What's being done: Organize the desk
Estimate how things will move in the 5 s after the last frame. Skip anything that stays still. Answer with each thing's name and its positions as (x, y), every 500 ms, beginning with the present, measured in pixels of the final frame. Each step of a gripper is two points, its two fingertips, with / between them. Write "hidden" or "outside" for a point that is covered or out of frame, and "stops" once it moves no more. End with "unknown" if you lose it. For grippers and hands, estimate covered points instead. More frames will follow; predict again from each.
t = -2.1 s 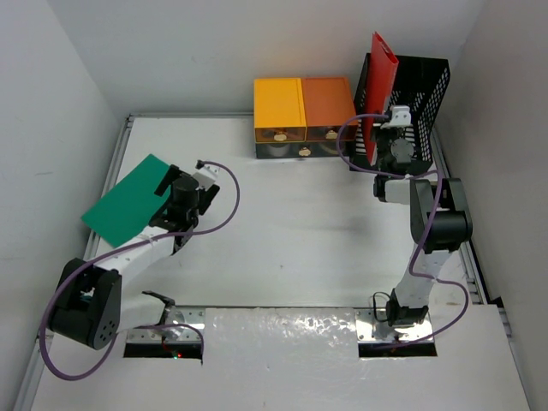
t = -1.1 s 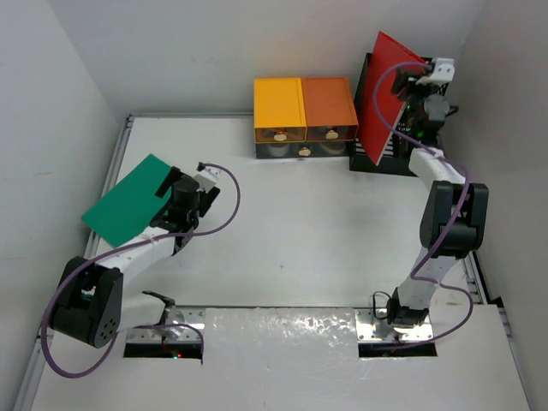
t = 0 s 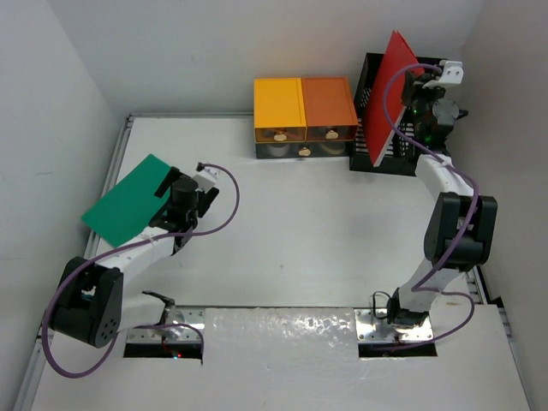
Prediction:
red folder: (390, 97) (396, 89) (393, 83) (389, 87) (379, 101) stops
robot's left gripper: (167, 182)/(195, 196) (167, 182)/(195, 196) (168, 183)/(195, 197) (167, 183)/(194, 198) (167, 185)/(194, 200) (150, 203)/(178, 216) (123, 227)/(153, 237) (96, 249)/(125, 257) (102, 251)/(127, 264) (100, 240)/(125, 253) (100, 237)/(125, 251)
robot's right gripper: (410, 71)/(412, 71) (413, 65)/(415, 65) (410, 59)/(412, 60) (403, 69)/(405, 70) (391, 94)/(392, 94) (372, 104)/(397, 106) (371, 91)/(399, 94) (346, 101)/(372, 99) (342, 108)/(368, 105) (340, 112)/(366, 109) (339, 113)/(365, 110)

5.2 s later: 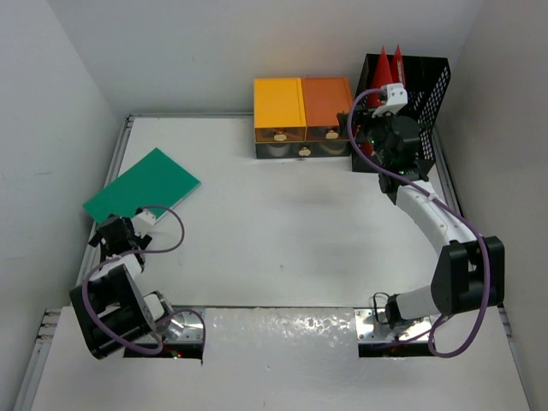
green folder: (140, 194) (141, 193) (143, 192) (145, 190) (145, 190) (145, 190) (148, 186) (155, 183) stops
robot's left gripper: (98, 238)/(122, 252) (87, 236)/(113, 248) (95, 231)/(121, 243) (114, 210)/(138, 225) (87, 218)/(115, 230) (95, 231)/(121, 244) (113, 222)/(137, 236) (134, 208)/(157, 224) (162, 185)/(181, 204) (151, 186)/(170, 206) (140, 206)/(157, 227)
robot's right gripper: (339, 113)/(365, 109) (340, 113)/(367, 109) (340, 114)/(367, 109) (340, 116)/(367, 111) (340, 117)/(367, 112) (338, 118)/(365, 113) (338, 119)/(365, 114) (337, 120)/(363, 115) (322, 140)/(348, 136) (304, 163)/(327, 157) (303, 173)/(326, 166)

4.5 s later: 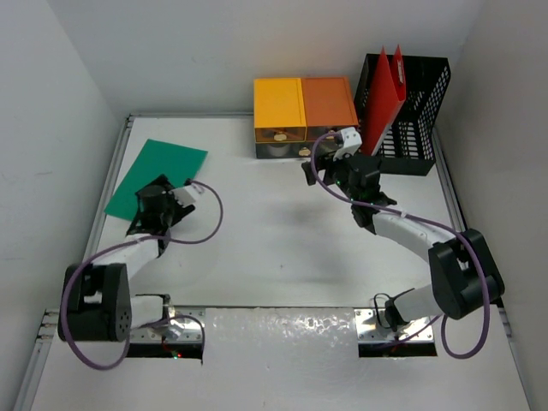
green folder: (157, 182) (158, 181) (166, 173) (170, 171) (170, 168) (171, 166) (170, 173) (170, 182) (170, 190) (171, 190) (178, 196)
robot's left gripper: (150, 186)/(169, 206) (140, 206)/(157, 227) (160, 192)/(175, 213) (184, 189)/(196, 210) (183, 189)/(191, 205) (189, 200)/(189, 200) (185, 197)/(186, 198) (184, 220)/(185, 221) (185, 223)/(185, 224) (186, 222)/(186, 223) (184, 217)/(195, 232)
robot's right gripper: (304, 163)/(327, 157) (303, 173)/(326, 166) (303, 176)/(327, 168) (304, 177)/(327, 169) (304, 176)/(327, 169) (305, 179)/(329, 172) (276, 189)/(295, 187) (237, 173)/(255, 181) (214, 185)/(231, 197) (193, 178)/(206, 190) (197, 194)/(199, 196)

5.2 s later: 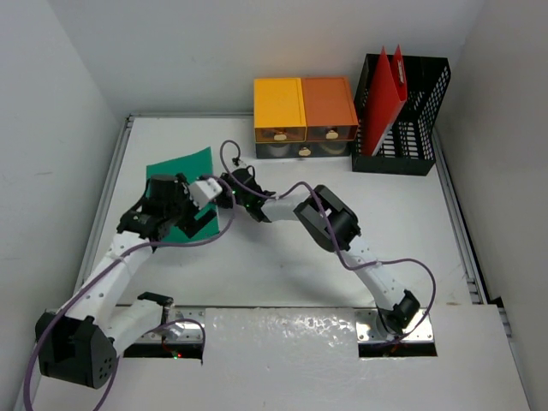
green folder: (181, 199) (210, 181) (243, 161) (354, 92) (422, 51) (435, 48) (432, 60) (431, 76) (427, 86) (420, 87) (416, 92)
robot's left gripper: (181, 197)/(201, 221) (157, 169)/(189, 183) (138, 165)/(174, 175) (150, 187)/(183, 196) (152, 186)/(184, 196) (153, 188)/(184, 198) (152, 191)/(183, 200) (147, 188)/(179, 197) (139, 180)/(172, 188) (137, 178)/(170, 186) (137, 176)/(170, 184)
robot's right gripper: (203, 197)/(205, 197) (218, 185)/(220, 183) (262, 167)/(265, 165) (365, 95)/(370, 94) (447, 4)/(455, 3) (460, 44)/(465, 44) (433, 77)/(437, 77) (433, 90)/(437, 90) (422, 104)/(426, 104) (414, 104)/(418, 104) (408, 106)/(412, 105)

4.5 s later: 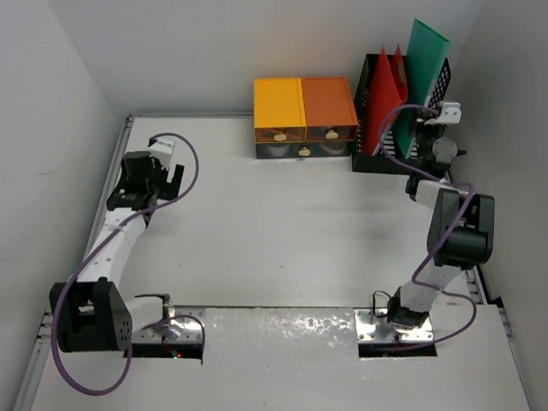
green folder: (420, 86) (417, 91) (413, 96) (411, 98) (412, 99) (418, 92) (424, 78) (410, 88) (410, 93) (409, 99) (403, 101)
robot's right gripper: (415, 104)/(419, 104) (408, 106)/(412, 105) (407, 92)/(420, 91) (407, 78)/(422, 76) (422, 67)/(425, 67) (435, 67)/(437, 67) (442, 57)/(444, 57) (427, 74)/(429, 74) (426, 82)/(427, 82) (412, 99)/(423, 100) (433, 94)/(468, 107)

